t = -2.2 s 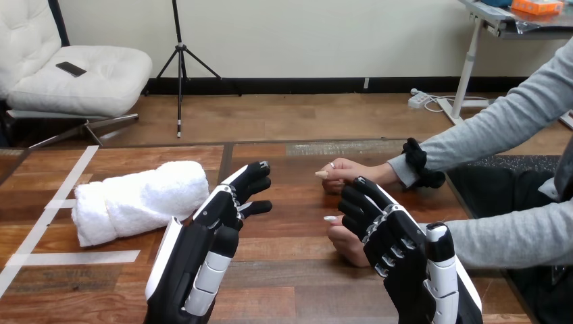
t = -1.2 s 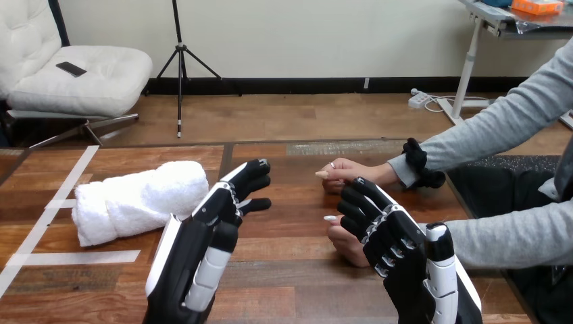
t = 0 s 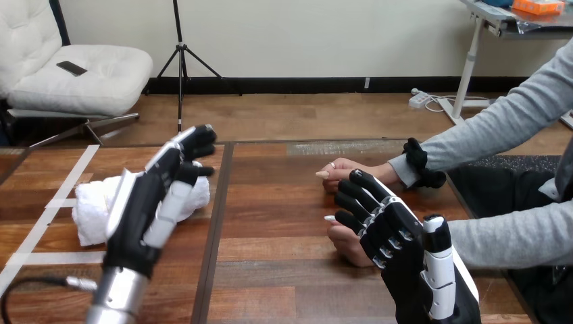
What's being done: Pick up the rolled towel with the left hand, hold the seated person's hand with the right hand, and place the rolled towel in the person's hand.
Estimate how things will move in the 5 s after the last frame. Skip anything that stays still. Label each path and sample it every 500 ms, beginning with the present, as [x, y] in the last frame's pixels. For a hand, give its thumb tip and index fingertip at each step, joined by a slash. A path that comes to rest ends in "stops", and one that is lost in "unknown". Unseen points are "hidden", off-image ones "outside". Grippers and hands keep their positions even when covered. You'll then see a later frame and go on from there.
left robot hand: [191, 166]/[211, 129] [194, 144]/[204, 111] [198, 124]/[200, 94] [210, 124]/[197, 95] [218, 138]/[191, 103] [214, 149]/[183, 114] [210, 157]/[176, 120] [208, 164]/[170, 126] [205, 171]/[163, 131] [203, 178]/[157, 137] [203, 186]/[156, 142]

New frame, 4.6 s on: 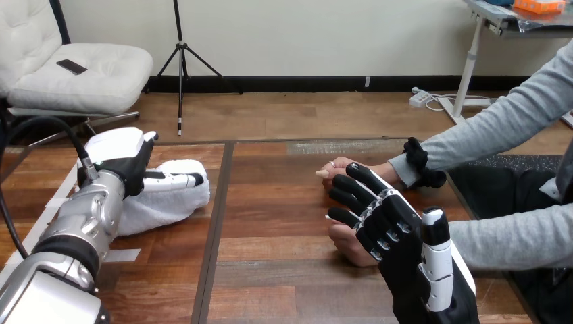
left robot hand: [202, 179]/[156, 138] [203, 188]/[156, 143] [203, 196]/[156, 148] [203, 205]/[157, 153] [204, 206]/[159, 155] [204, 208]/[159, 157] [204, 211]/[161, 159] [210, 216]/[166, 164] [212, 216]/[167, 166] [213, 214]/[167, 166] [215, 212]/[167, 166]
right robot hand: [433, 209]/[349, 166] [434, 210]/[349, 166] [435, 211]/[349, 167] [435, 212]/[348, 167] [438, 211]/[350, 165] [443, 212]/[352, 165] [447, 213]/[355, 165] [449, 213]/[355, 165] [452, 215]/[355, 166] stops

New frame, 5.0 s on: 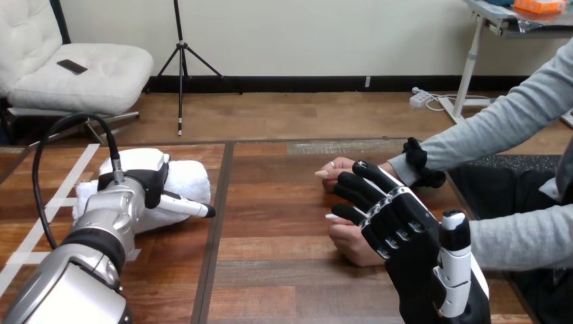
rolled white towel: [141, 203] [142, 202] [142, 202] [142, 206] [143, 213] [143, 217] [144, 218] [145, 218] [150, 218] [159, 215] [175, 205]
left robot hand: [215, 212]/[167, 166] [206, 211]/[169, 167] [197, 211]/[171, 168] [192, 218]/[173, 169] [193, 221]/[171, 171] [193, 222]/[170, 172] [194, 223]/[170, 173] [195, 222]/[170, 173] [199, 219]/[173, 171] [206, 211]/[178, 166] [217, 193]/[183, 152]
right robot hand: [454, 213]/[355, 165] [454, 214]/[356, 165] [457, 214]/[357, 164] [466, 212]/[363, 161] [471, 212]/[365, 160] [474, 213]/[366, 159] stops

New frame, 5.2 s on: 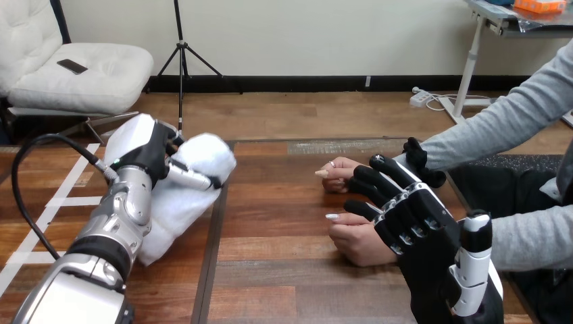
rolled white towel: [182, 197] [198, 176] [205, 176] [205, 200] [207, 219] [211, 233] [216, 236] [217, 215] [212, 198] [215, 194] [212, 192]
left robot hand: [220, 184]/[186, 143] [238, 161]/[200, 121] [247, 160]/[204, 118] [249, 183]/[205, 140] [250, 203]/[204, 160] [255, 215]/[205, 170] [260, 217]/[205, 171] [260, 199]/[202, 149] [255, 184]/[193, 131] [256, 180]/[191, 128] [253, 177]/[187, 126]
right robot hand: [478, 213]/[372, 159] [451, 220]/[362, 171] [438, 227]/[359, 189] [433, 233]/[361, 200] [428, 235]/[362, 208] [415, 229]/[362, 203] [408, 207]/[362, 182] [415, 176]/[368, 143] [411, 162]/[370, 131] [402, 168]/[371, 138] [399, 165]/[378, 136]

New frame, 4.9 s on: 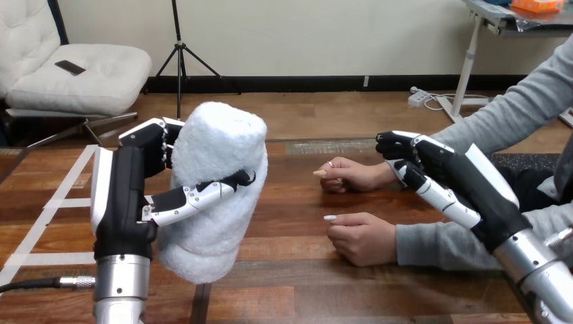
right robot hand: [398, 165]/[377, 136] [399, 166]/[381, 134] [392, 184]/[382, 141] [390, 198]/[385, 153] [387, 211]/[388, 165] [385, 225]/[391, 176] [389, 237]/[395, 186] [393, 249]/[399, 195] [398, 257]/[400, 203] [403, 265]/[402, 209] [409, 269]/[404, 212]

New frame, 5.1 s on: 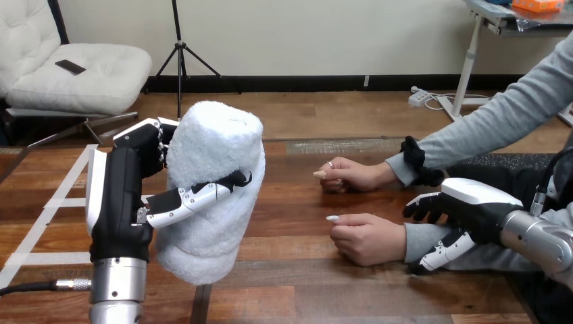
right robot hand: [410, 269]/[405, 212] [416, 271]/[408, 214] [418, 271]/[411, 214] [420, 270]/[413, 215] [423, 270]/[414, 215] [422, 269]/[415, 214] [419, 268]/[414, 212] [409, 264]/[408, 209] [402, 259]/[403, 207] [398, 248]/[400, 206] [394, 245]/[399, 205]
human hand on the right: [327, 218]/[335, 234] [326, 218]/[334, 234] [324, 219]/[332, 234] [321, 220]/[331, 235] [317, 223]/[328, 237] [315, 227]/[326, 239] [312, 230]/[323, 241] [308, 231]/[321, 241] [304, 230]/[317, 239] [300, 226]/[312, 235] [297, 221]/[309, 232]

